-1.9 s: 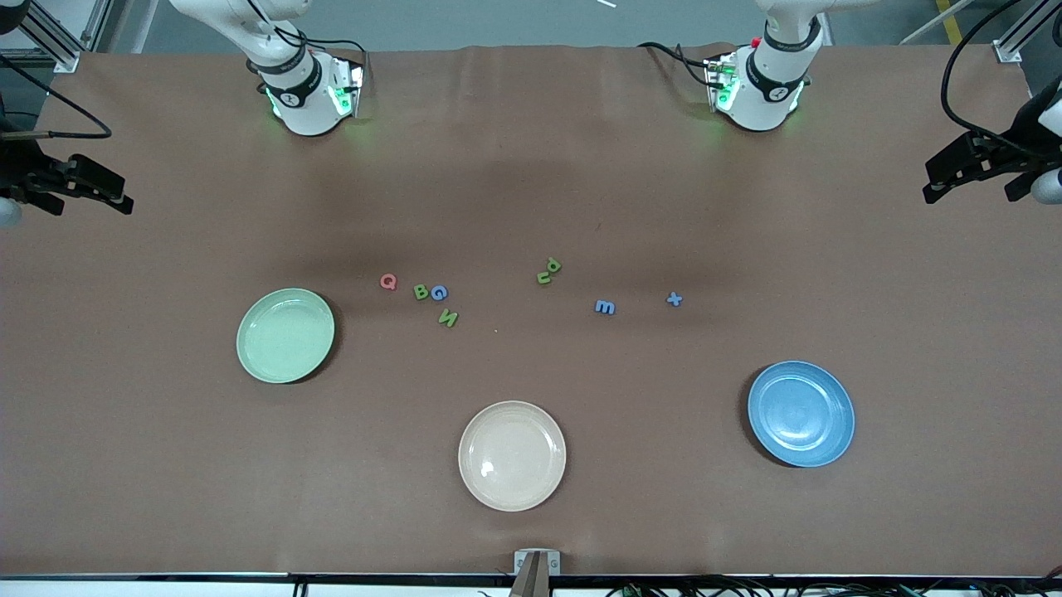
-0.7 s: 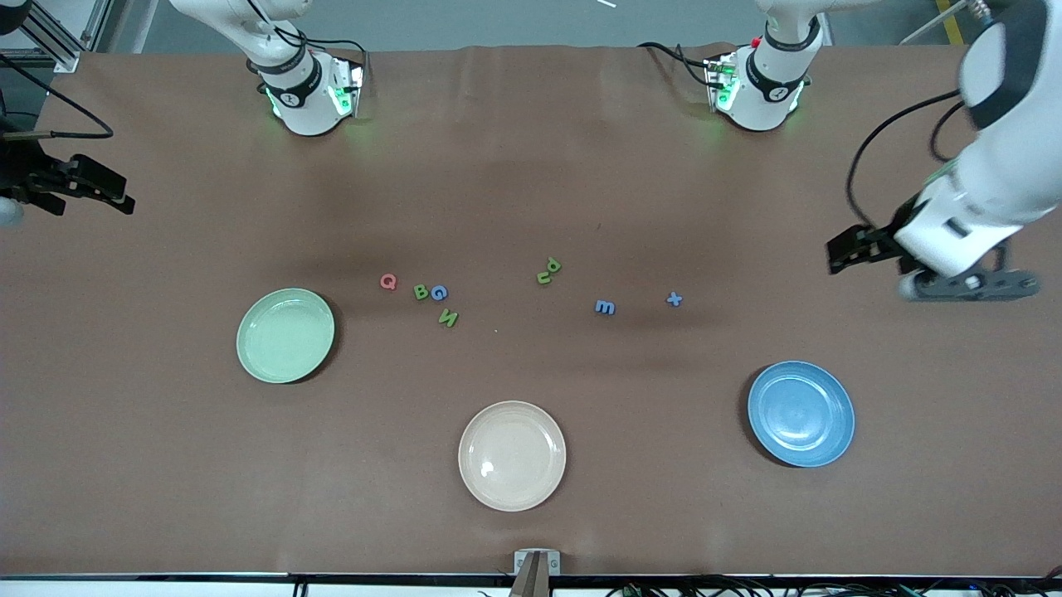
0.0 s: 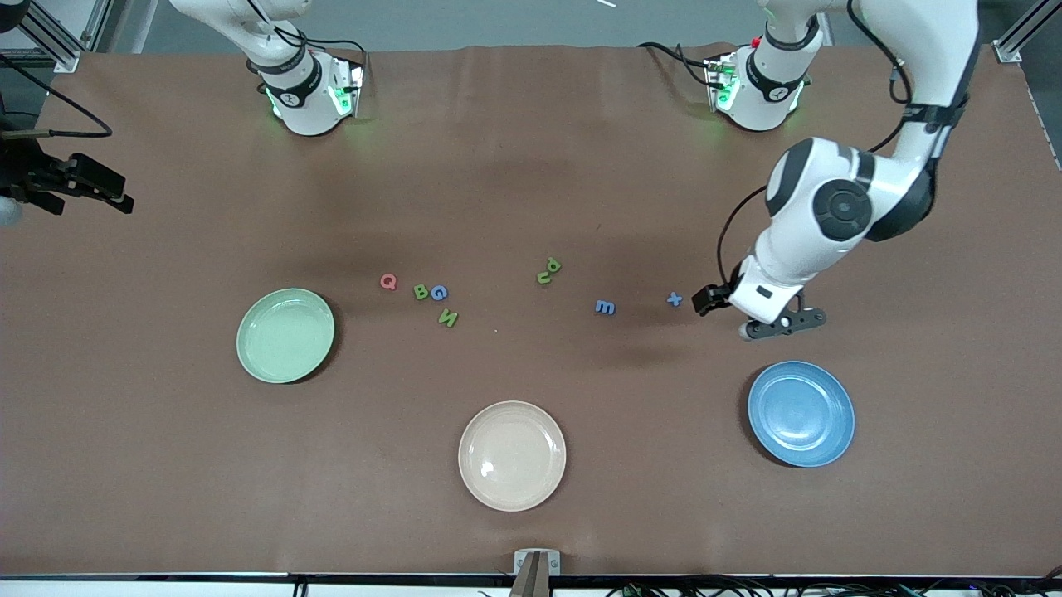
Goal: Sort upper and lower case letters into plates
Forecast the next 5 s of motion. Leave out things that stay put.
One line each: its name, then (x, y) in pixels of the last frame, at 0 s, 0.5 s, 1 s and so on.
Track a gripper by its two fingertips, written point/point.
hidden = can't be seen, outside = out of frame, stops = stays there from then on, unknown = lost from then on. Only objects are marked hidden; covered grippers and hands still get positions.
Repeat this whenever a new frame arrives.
blue letter x: (674, 298) (674, 298) hidden hidden hidden hidden hidden hidden (792, 398) stops
robot's left gripper: (701, 312)/(747, 303) (684, 312)/(720, 297) (678, 310)/(700, 291) (669, 306)/(685, 287) (675, 311)/(682, 302) (757, 366)/(763, 357) (796, 400)/(802, 389) (750, 403)/(772, 371) (652, 365)/(676, 330) (614, 332)/(626, 296) (600, 322)/(609, 292)
robot's right gripper: (67, 210)/(130, 208) (61, 212)/(125, 211) (100, 273)/(156, 275) (173, 288)/(224, 296) (287, 292)/(331, 304) (361, 275)/(401, 286) (371, 276)/(409, 287) (371, 275)/(408, 285) (376, 276)/(409, 284) (384, 281)/(401, 285) (357, 307)/(373, 310)

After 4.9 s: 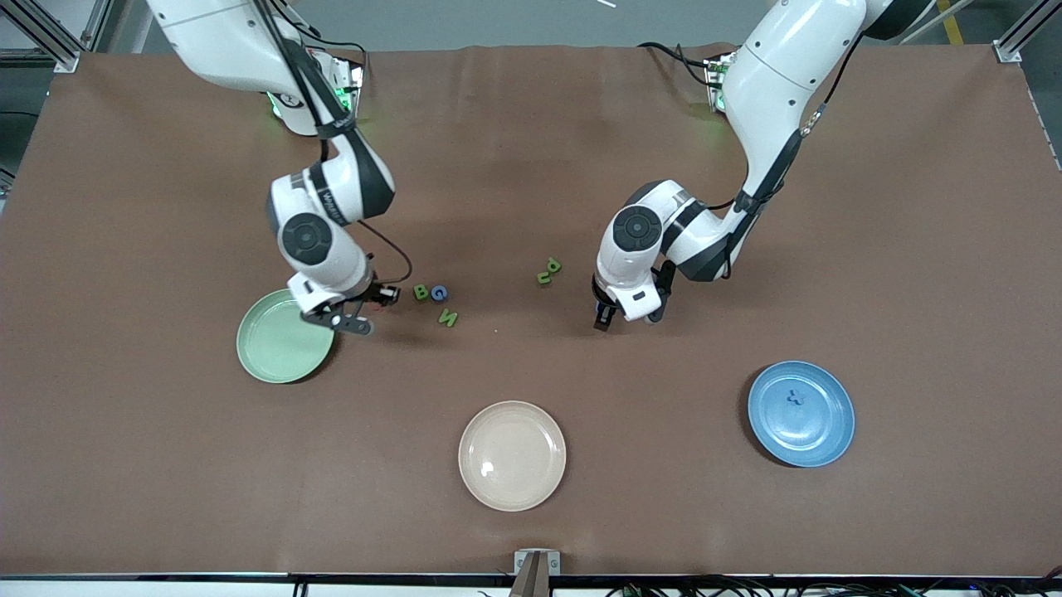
blue letter m: hidden hidden hidden (742, 378) hidden hidden (787, 380) stops
robot's left gripper: (600, 322)/(610, 292) (602, 316)/(605, 305) (671, 365)/(674, 353) (776, 392)/(781, 380) (778, 397)/(791, 370) (659, 361)/(682, 325) (564, 305)/(585, 271) (546, 293)/(564, 262) (544, 292)/(564, 264) (535, 283)/(556, 256) (535, 286)/(555, 260)
robot's right gripper: (369, 298)/(384, 301) (288, 331)/(304, 332) (283, 329)/(299, 329) (290, 325)/(330, 330) (408, 305)/(448, 317) (431, 310)/(463, 325) (443, 313)/(464, 323) (440, 316)/(453, 322) (350, 326)/(365, 331) (280, 323)/(294, 324) (256, 321)/(273, 321)

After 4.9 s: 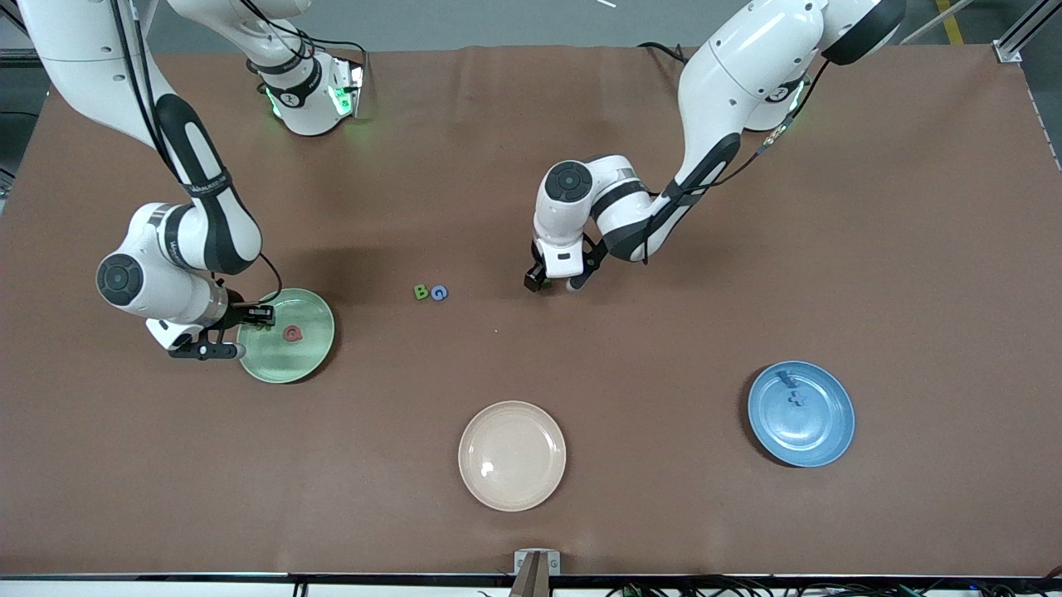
robot's left gripper: (535, 286)/(555, 260) (537, 284)/(553, 263) (538, 284)/(551, 267) (539, 286)/(551, 269) (544, 293)/(556, 276) (565, 321)/(574, 302) (631, 367)/(639, 344) (734, 406)/(745, 384) (799, 403)/(814, 384) (814, 413)/(844, 388) (832, 397)/(881, 377)
robot's right gripper: (258, 321)/(272, 321) (266, 316)/(306, 318) (368, 290)/(407, 303) (406, 273)/(436, 299) (402, 276)/(427, 300) (407, 281)/(427, 301) (414, 289)/(425, 300) (387, 291)/(400, 302) (287, 312)/(302, 319) (290, 314)/(305, 319) (292, 307)/(316, 315)

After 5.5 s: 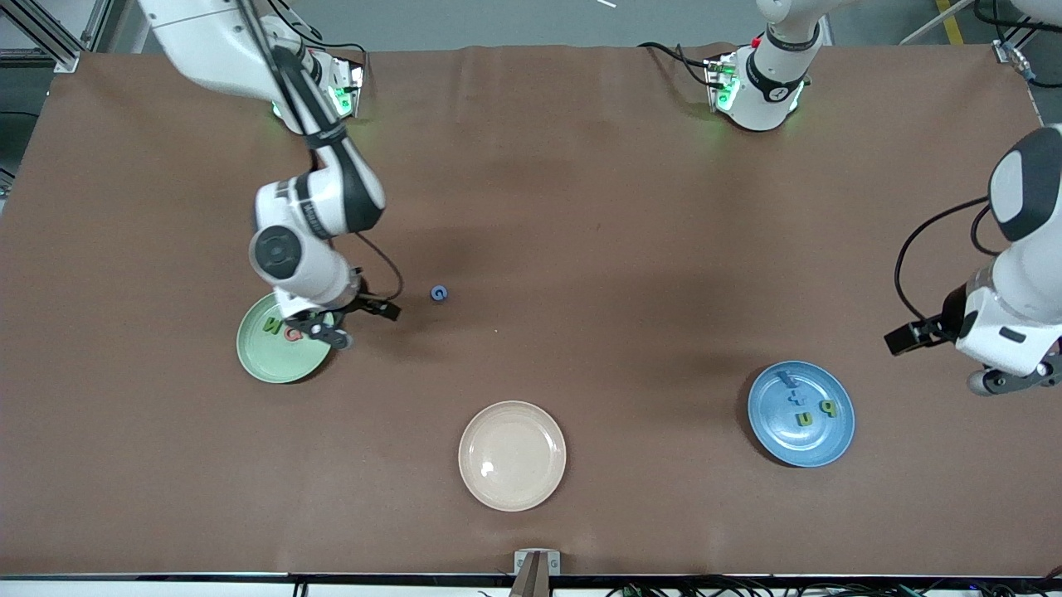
blue letter G: (438, 294) (438, 294) (438, 294) (438, 294) (438, 294) hidden hidden hidden hidden (312, 345) (312, 345)
robot's left gripper: (897, 348)/(958, 332) (927, 277)/(1002, 266) (955, 231)/(1033, 220) (937, 195)/(1012, 187) (933, 184)/(1008, 176) (929, 187)/(1003, 180) (902, 187)/(976, 183) (884, 185)/(954, 184) stops
robot's right gripper: (354, 298)/(393, 314) (415, 290)/(452, 305) (427, 287)/(455, 298) (432, 289)/(451, 296) (424, 298)/(437, 303) (349, 323)/(364, 327) (312, 332)/(327, 335) (298, 336)/(314, 339) (293, 342)/(321, 347) (270, 343)/(314, 347) (173, 315)/(225, 317)

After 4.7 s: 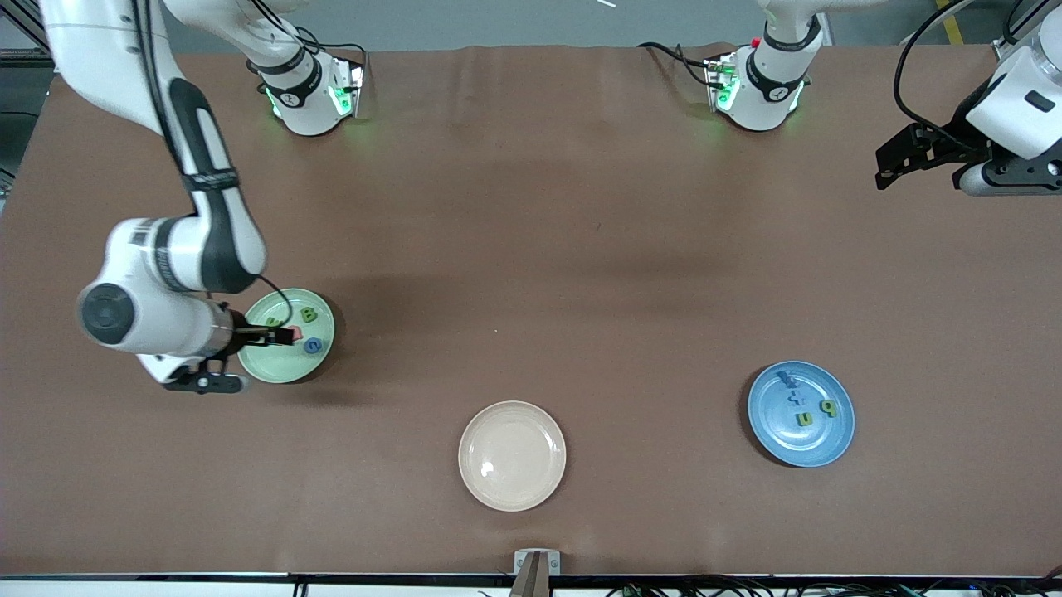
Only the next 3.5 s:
robot's left gripper: (880, 184)/(950, 184) (880, 184)/(951, 183) (889, 176)/(961, 174) (895, 174)/(967, 172) stops
robot's right gripper: (242, 338)/(288, 339) (148, 306)/(203, 308) (92, 308)/(150, 313) (88, 307)/(148, 312) (97, 295)/(156, 298) (93, 254)/(154, 254) (87, 225)/(147, 225) (87, 212)/(148, 211)

